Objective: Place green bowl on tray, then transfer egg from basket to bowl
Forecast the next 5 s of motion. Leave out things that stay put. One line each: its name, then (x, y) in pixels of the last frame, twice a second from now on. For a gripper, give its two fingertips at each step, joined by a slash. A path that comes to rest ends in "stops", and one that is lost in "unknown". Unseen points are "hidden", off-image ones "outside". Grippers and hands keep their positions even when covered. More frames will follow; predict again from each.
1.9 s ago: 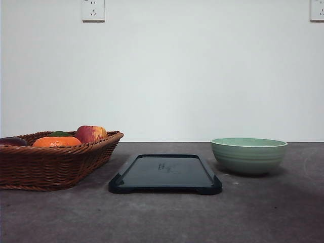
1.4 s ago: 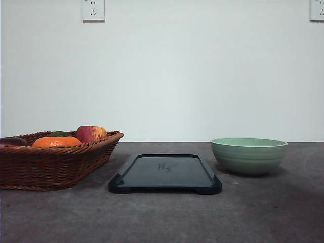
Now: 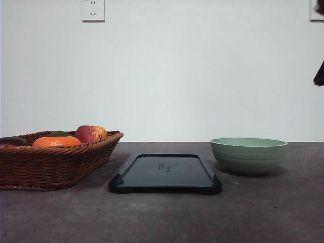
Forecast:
green bowl: (249, 156) (249, 156) (249, 156) (249, 156) (249, 156) (251, 148) (223, 113) (179, 112) (165, 149) (166, 153) (166, 153)
robot's left gripper: outside outside outside outside/(2, 94) stops
robot's right gripper: (314, 82)/(315, 82) (305, 100)/(305, 100) (298, 101)/(317, 108) (281, 103)/(299, 109) (271, 138)/(287, 142) (280, 150)/(280, 150) (259, 104)/(259, 104) (201, 103)/(201, 103) (192, 142)/(192, 142) (186, 141)/(194, 143) (198, 89)/(207, 91)

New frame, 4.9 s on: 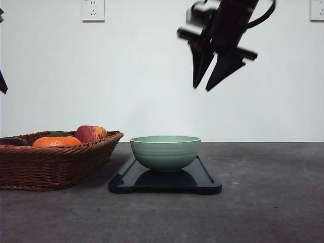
robot's left gripper: outside/(4, 92) outside/(2, 95) (23, 59)/(39, 50) (49, 88)/(72, 80) (46, 133)/(69, 128) (47, 143)/(70, 139) (47, 158)/(70, 154) (53, 156)/(68, 154) (53, 156)/(67, 154) (53, 157)/(66, 154) (54, 154)/(64, 152)
robot's right gripper: (194, 89)/(203, 91) (246, 84)/(256, 87) (288, 82)/(299, 84) (286, 78)/(297, 80) stops

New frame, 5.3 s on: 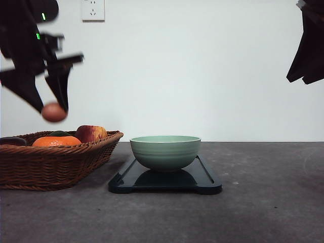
brown egg: (54, 112) (91, 46) (122, 75) (154, 105) hidden hidden hidden hidden hidden hidden hidden
robot's left gripper: (53, 112)/(64, 110) (90, 48)/(99, 42) (139, 62)/(148, 57) (164, 101)/(174, 98) (164, 136)/(174, 134) (168, 155)/(178, 155) (171, 157)/(183, 156) (166, 157)/(182, 157) (164, 125)/(180, 123) (107, 108)/(124, 102) (21, 91)/(41, 82)
robot's right gripper: (287, 80)/(298, 82) (287, 80)/(298, 82) (287, 80)/(298, 82) (291, 86)/(303, 88) (292, 87)/(303, 89) (292, 87)/(303, 89) (293, 89)/(305, 91) (294, 90)/(306, 92) (294, 90)/(306, 92) (295, 90)/(306, 92) (289, 87)/(300, 89)

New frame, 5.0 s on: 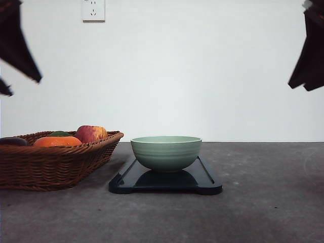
robot's left gripper: (21, 91)/(41, 82) (20, 95)/(21, 94) (22, 93)/(22, 93) (9, 72)/(9, 72) outside outside stops
robot's right gripper: (289, 87)/(300, 89) (286, 85)/(287, 85) (284, 84)/(284, 84) (283, 84)/(284, 84) (283, 83)/(284, 84) (283, 83)/(284, 83) (283, 83)/(284, 83) (299, 62)/(300, 62) outside outside outside

